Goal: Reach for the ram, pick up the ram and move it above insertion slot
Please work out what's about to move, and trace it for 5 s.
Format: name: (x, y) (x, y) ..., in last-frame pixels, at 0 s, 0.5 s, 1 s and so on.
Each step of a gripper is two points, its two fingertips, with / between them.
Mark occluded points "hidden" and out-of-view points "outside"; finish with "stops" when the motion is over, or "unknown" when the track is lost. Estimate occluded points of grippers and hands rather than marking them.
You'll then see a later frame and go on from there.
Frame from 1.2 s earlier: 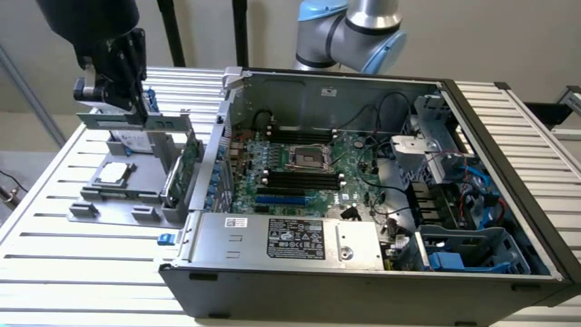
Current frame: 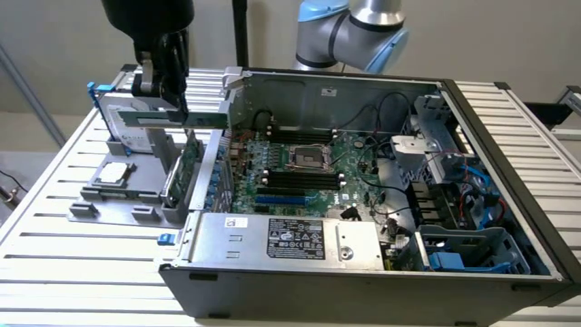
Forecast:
green RAM stick: (173, 120) (191, 120) (209, 119) (227, 119) (245, 120) (263, 119) (277, 118) (289, 114) (296, 111) (300, 107) (303, 104)
gripper: (184, 118)/(184, 120) (202, 118)/(202, 119) (220, 118)/(220, 119) (238, 118)/(238, 120) (256, 119)/(256, 121) (273, 119)/(274, 121) (288, 116)/(288, 118) (298, 114)/(299, 115) (305, 110)/(306, 111) (310, 106)/(310, 107) (313, 103)/(313, 104)

